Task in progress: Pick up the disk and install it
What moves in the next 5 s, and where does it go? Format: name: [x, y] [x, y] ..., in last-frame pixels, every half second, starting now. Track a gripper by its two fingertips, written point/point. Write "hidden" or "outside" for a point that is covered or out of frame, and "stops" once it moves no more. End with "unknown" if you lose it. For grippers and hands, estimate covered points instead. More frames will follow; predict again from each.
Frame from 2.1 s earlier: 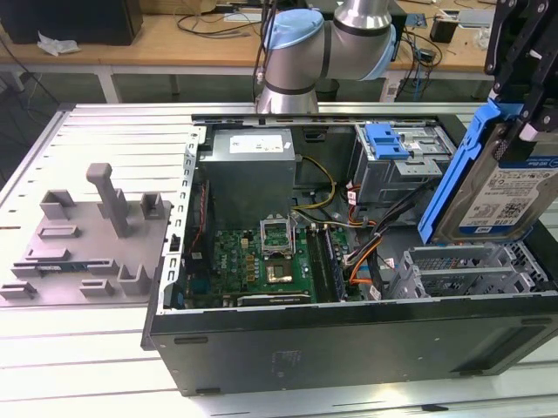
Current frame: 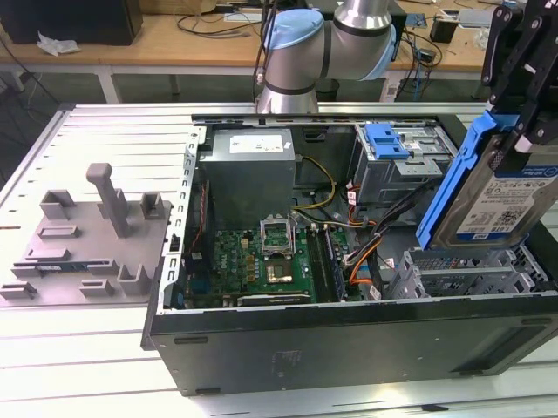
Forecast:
hard drive in blue caddy: [502, 187] [501, 190] [500, 192] [499, 194] [498, 196] [497, 198] [496, 202] [493, 208] [490, 214] [488, 217] [487, 221]
gripper: [484, 149]/[499, 169] [483, 151]/[498, 172] [483, 154]/[497, 174] [482, 156]/[496, 177] [481, 158]/[495, 179] [480, 161]/[494, 181] [479, 163]/[493, 183] [474, 172]/[488, 193] [471, 178]/[484, 199] [469, 181]/[482, 202] [467, 185]/[480, 205]

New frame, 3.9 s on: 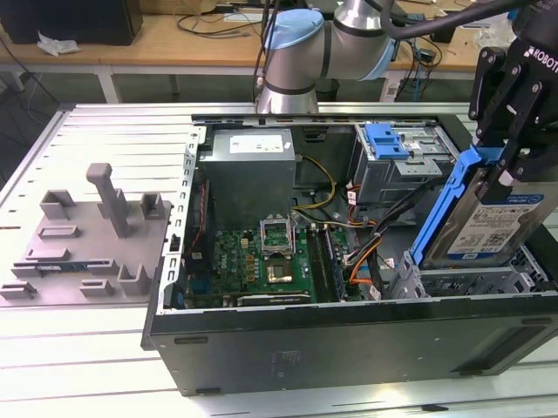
hard drive in blue caddy: [490, 213] [488, 217] [487, 220] [485, 223] [484, 226] [482, 229] [481, 232] [479, 234] [478, 238] [460, 262] [443, 286]
gripper: [471, 178]/[484, 198] [469, 181]/[482, 201] [467, 184]/[480, 205] [466, 187]/[478, 207] [464, 190]/[476, 210] [462, 193]/[474, 213] [461, 196]/[472, 216] [459, 199]/[470, 219] [457, 202]/[468, 223] [456, 204]/[467, 224] [454, 201]/[469, 227]

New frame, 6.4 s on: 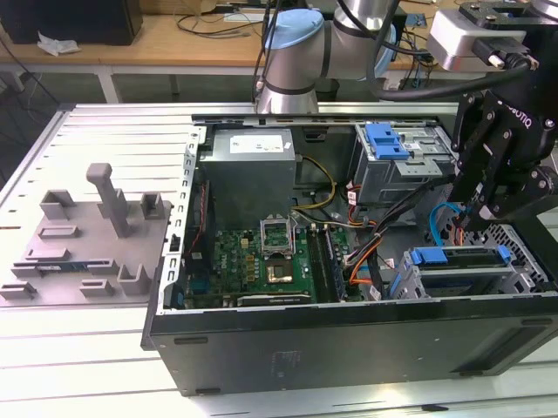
gripper: [454, 201]/[468, 227] [448, 189]/[461, 213] [449, 193]/[465, 213] [453, 197]/[471, 215] [455, 196]/[474, 210] [454, 189]/[475, 200] [458, 177]/[479, 186] [480, 173]/[503, 182] [499, 174]/[523, 183] [499, 175]/[524, 183] [496, 175]/[518, 184]

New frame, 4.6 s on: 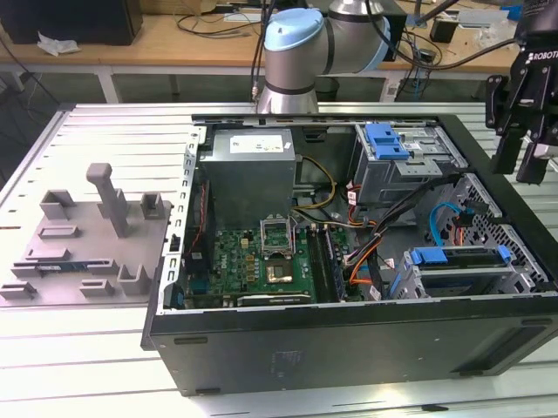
gripper: [499, 174]/[523, 183] [494, 176]/[516, 184] [488, 175]/[508, 183] [490, 174]/[508, 182] [490, 173]/[508, 179] [483, 170]/[500, 176] [483, 180]/[499, 186] [475, 186]/[489, 192] [470, 190]/[482, 197] stops

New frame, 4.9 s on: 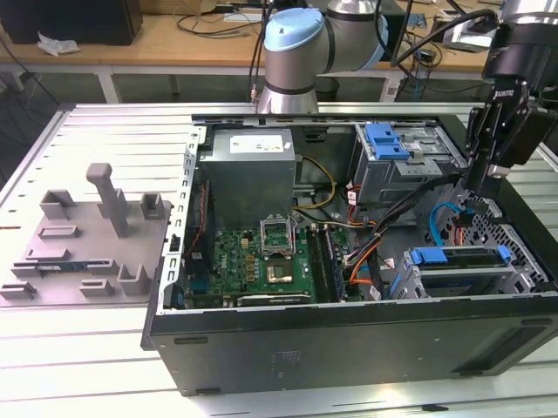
gripper: [471, 191]/[483, 198] [474, 195]/[486, 201] [475, 201]/[488, 209] [474, 203]/[486, 210] [474, 203]/[486, 210] [475, 205]/[481, 209] [475, 206]/[480, 209] stops

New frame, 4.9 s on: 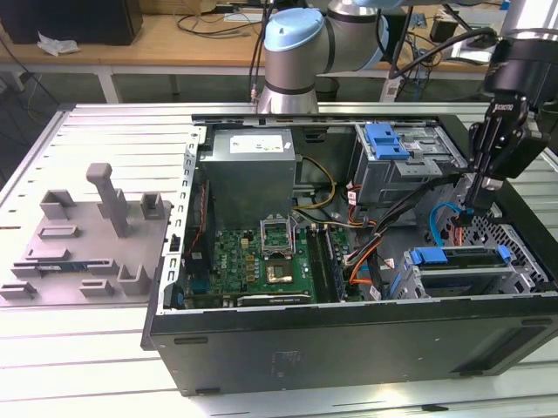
power cable with black connector: [466, 222] [467, 220] [468, 220] [468, 221] [467, 221] [467, 225] [469, 229] [470, 231] stops
gripper: [474, 206]/[476, 208] [480, 203]/[482, 205] [481, 204]/[483, 206] [478, 205]/[481, 207] [478, 207]/[480, 209] [478, 213]/[481, 215] [483, 222]/[485, 224] [485, 227]/[487, 230] [483, 227]/[486, 230] [482, 229]/[484, 233] [478, 231]/[480, 234]

